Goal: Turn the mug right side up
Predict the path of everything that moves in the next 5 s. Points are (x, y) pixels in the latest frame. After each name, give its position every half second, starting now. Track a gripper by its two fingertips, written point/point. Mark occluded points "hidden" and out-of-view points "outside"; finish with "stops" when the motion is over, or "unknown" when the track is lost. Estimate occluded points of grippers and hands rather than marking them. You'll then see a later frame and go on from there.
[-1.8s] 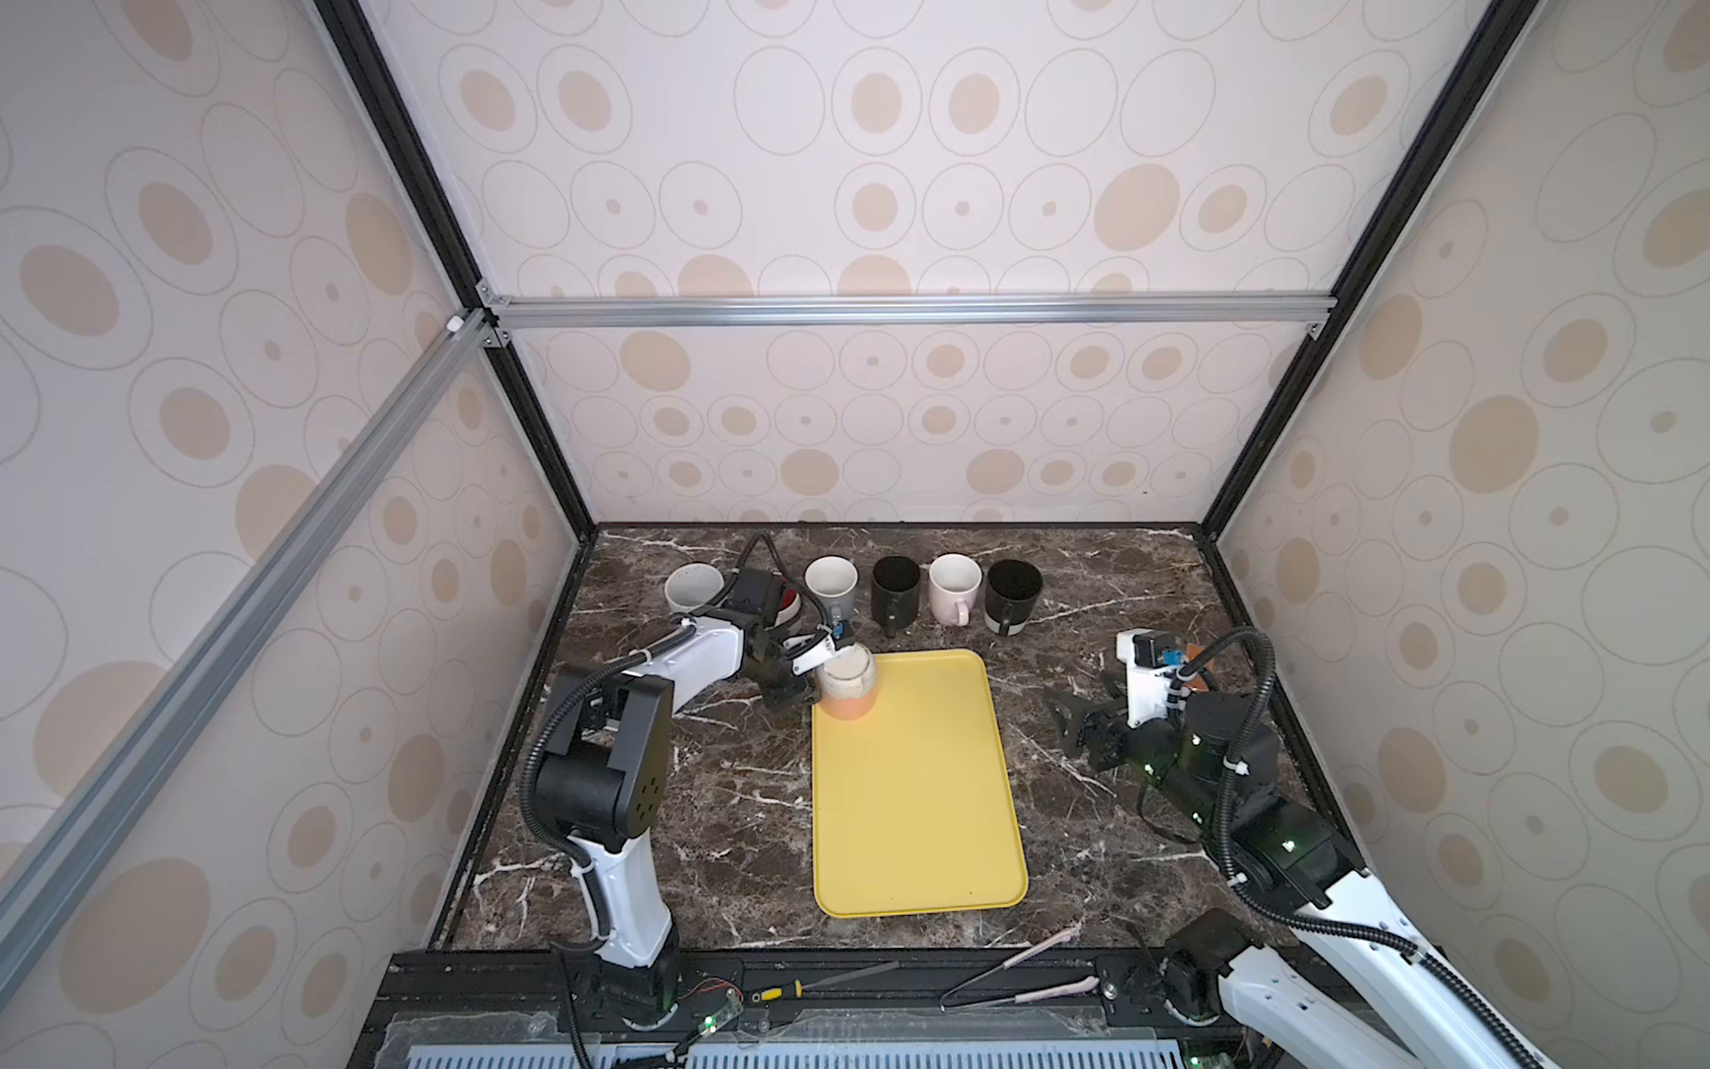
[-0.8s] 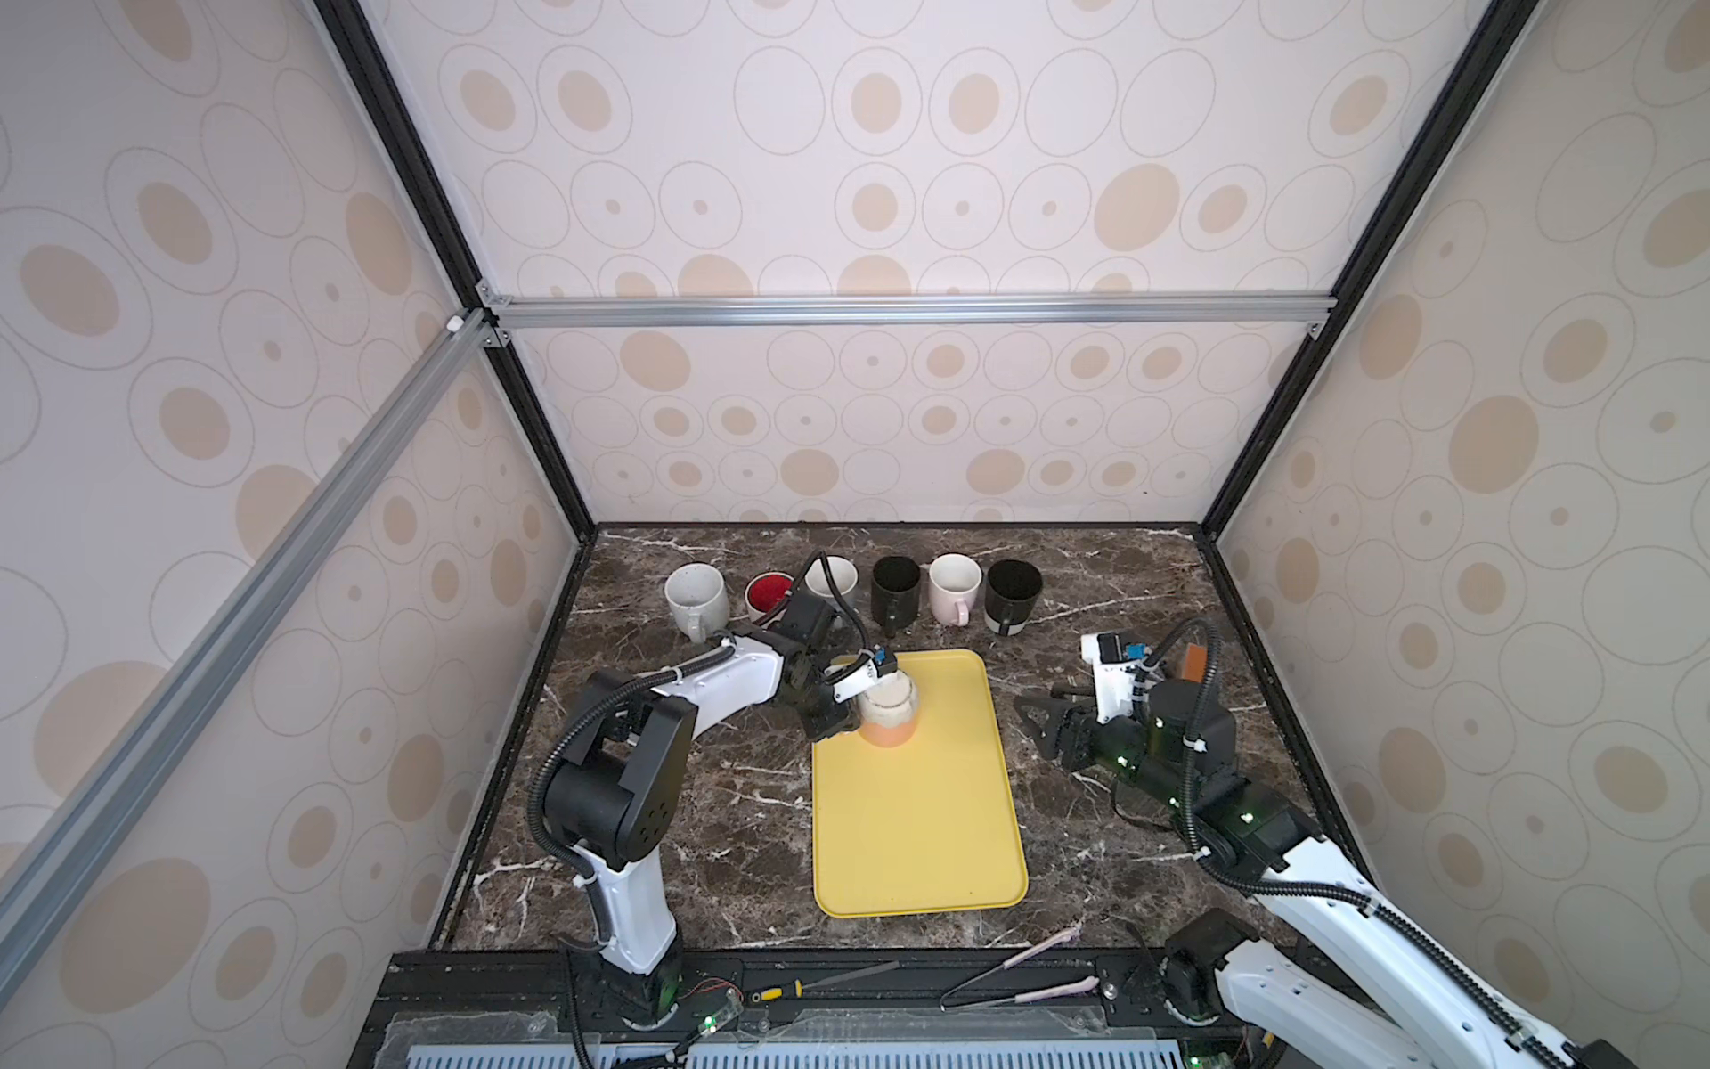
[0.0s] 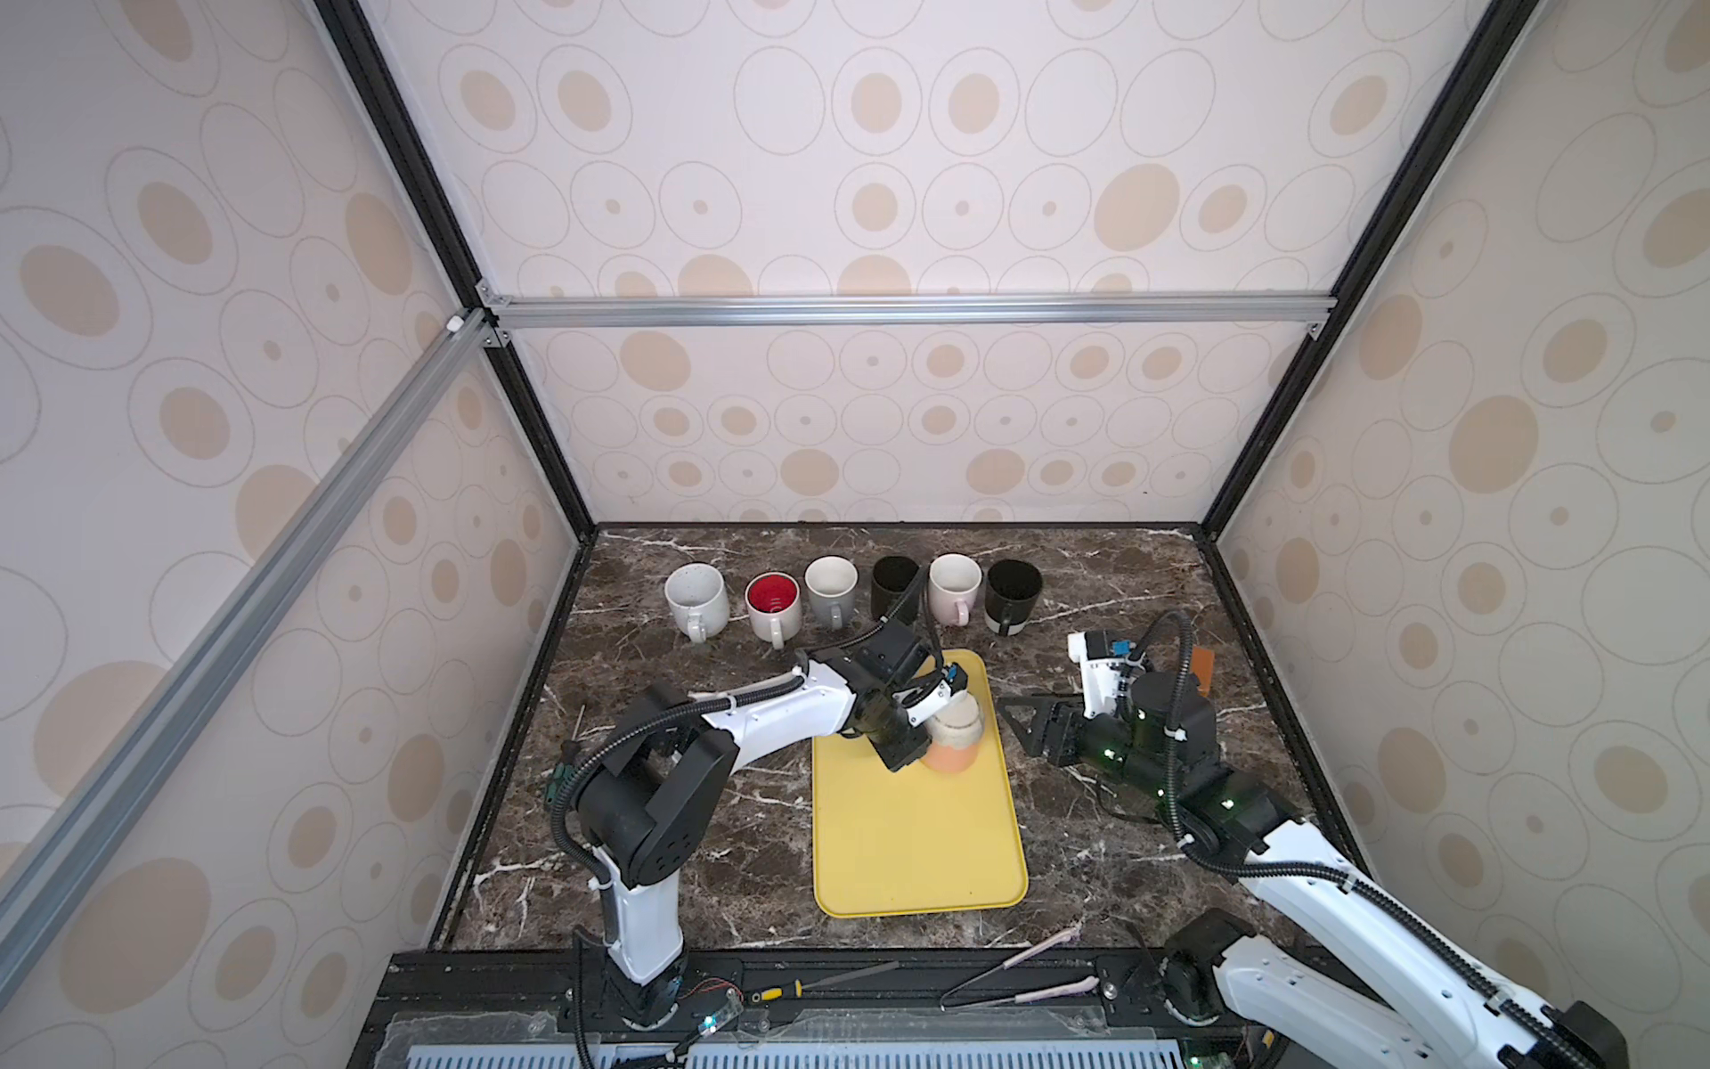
peach and cream mug: (951, 732) (951, 715) (948, 706) (954, 678) (973, 628) (976, 604) (978, 580) (986, 588) (987, 583) (983, 575) (965, 582)
robot's left gripper: (920, 746)/(925, 753) (923, 736)/(930, 742) (918, 728)/(926, 733) (927, 710)/(935, 715) (966, 666)/(974, 669) (977, 644)/(981, 645) (982, 630)/(983, 631) (995, 642)/(996, 642) stops
robot's right gripper: (1001, 702)/(1030, 699) (1005, 698)/(1036, 695) (1002, 704)/(1033, 702) (1000, 708)/(1028, 708) (1011, 699)/(1029, 700) (1025, 673)/(1032, 674) (1017, 657)/(1019, 658) (1008, 649)/(1007, 649) (997, 647)/(996, 647) (993, 640)/(993, 641) (983, 639)/(983, 640)

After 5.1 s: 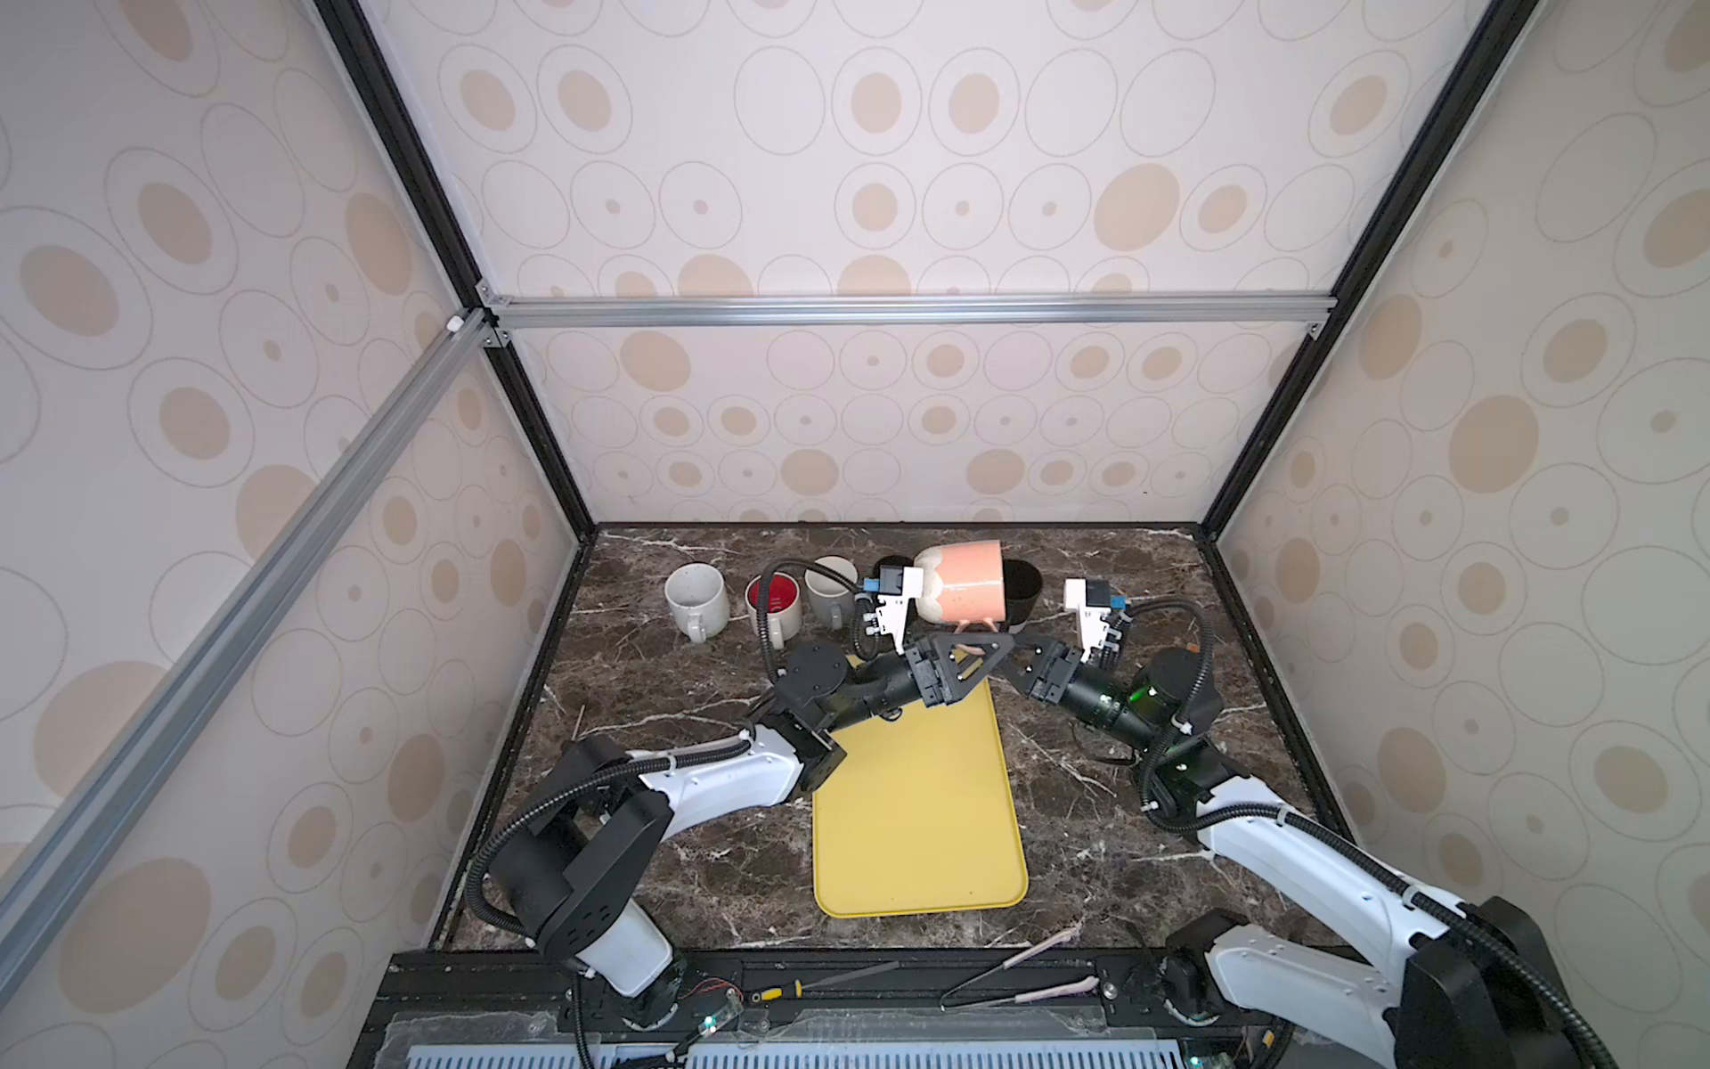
peach and cream mug: (959, 585) (952, 602) (951, 628) (959, 676) (981, 684) (1023, 666) (1048, 645) (1066, 633) (1070, 618) stops
robot's left gripper: (999, 640)/(1011, 644) (935, 661)/(977, 667) (890, 674)/(938, 675) (863, 680)/(911, 679) stops
robot's right gripper: (981, 641)/(981, 642) (969, 650)/(970, 653) (970, 671)/(973, 674) (974, 711)/(979, 715) (993, 719)/(999, 721) (1037, 700)/(1045, 701) (1057, 668)/(1066, 669) (1072, 653)/(1082, 655) (1079, 638)/(1088, 639) (1068, 631)/(1077, 632) (1052, 632)/(1078, 637)

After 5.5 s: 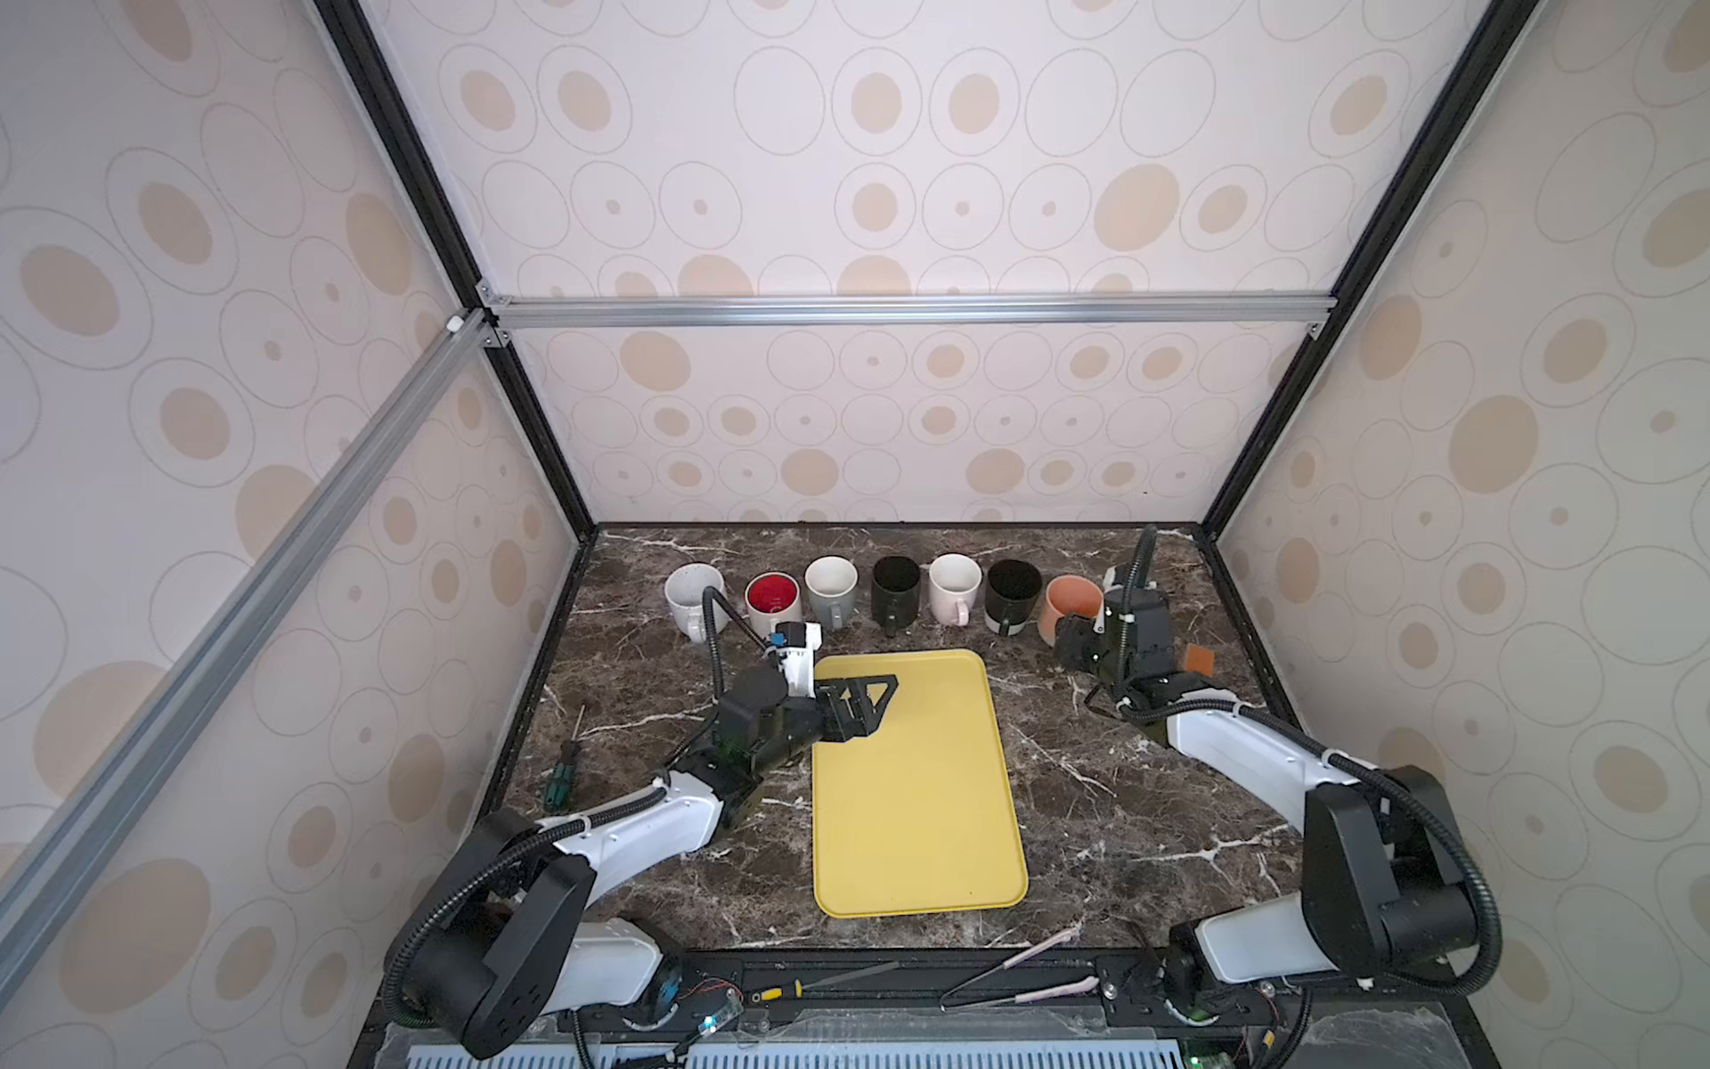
robot's left gripper: (851, 685)/(894, 681) (838, 675)/(885, 672) (769, 644)/(832, 644) (693, 651)/(766, 642) (582, 702)/(653, 673) (618, 677)/(687, 663) (643, 666)/(710, 660) stops
robot's right gripper: (1060, 622)/(1093, 631) (1070, 613)/(1107, 623) (1067, 649)/(1106, 650) (1069, 681)/(1111, 677) (1064, 699)/(1106, 695) (1063, 686)/(1109, 683) (1110, 665)/(1168, 671) stops

